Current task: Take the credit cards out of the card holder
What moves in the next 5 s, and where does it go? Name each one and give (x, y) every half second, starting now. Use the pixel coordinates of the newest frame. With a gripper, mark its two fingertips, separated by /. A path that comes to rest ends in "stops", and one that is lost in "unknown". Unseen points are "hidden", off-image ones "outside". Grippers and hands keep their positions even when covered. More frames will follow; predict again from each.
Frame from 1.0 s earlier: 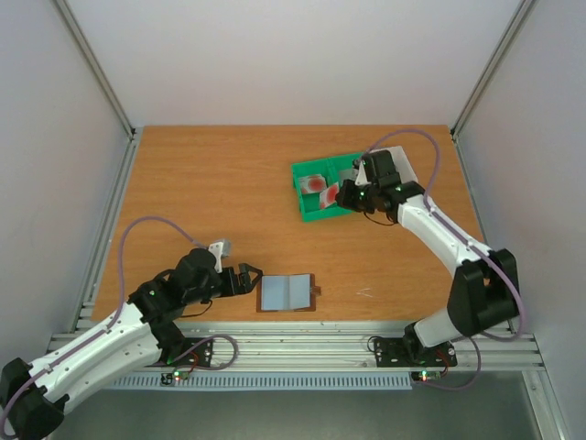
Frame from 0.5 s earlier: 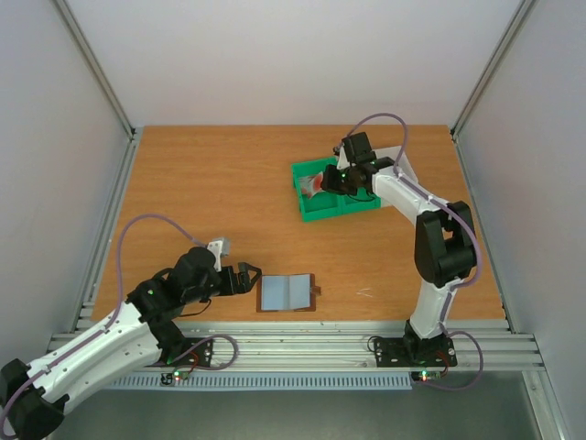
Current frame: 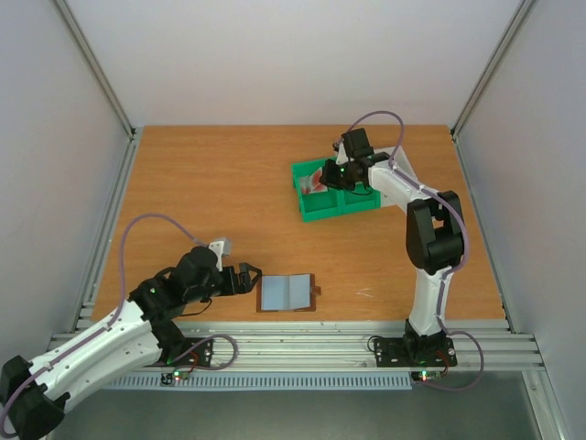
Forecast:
brown card holder with blue sleeves: (287, 292) (287, 292) (287, 292) (287, 292) (287, 293) (287, 293) (286, 293) (284, 288) (285, 282) stops
robot's left gripper: (232, 276)/(259, 274) (232, 276)/(258, 274) (235, 281)/(258, 278) (244, 283)/(264, 278) (250, 288)/(269, 283) (256, 291)/(271, 287) (268, 289)/(271, 288) (273, 283)/(273, 283) (253, 282)/(262, 278) (237, 258)/(266, 252) (210, 233)/(243, 233)
robot's right gripper: (319, 181)/(319, 181) (320, 181)/(322, 181) (317, 176)/(324, 177) (316, 210)/(324, 210) (304, 269)/(313, 267) (301, 288)/(309, 285) (305, 290)/(307, 290) (301, 287)/(301, 287) (303, 273)/(305, 272) (309, 252)/(326, 245) (325, 233)/(358, 218)

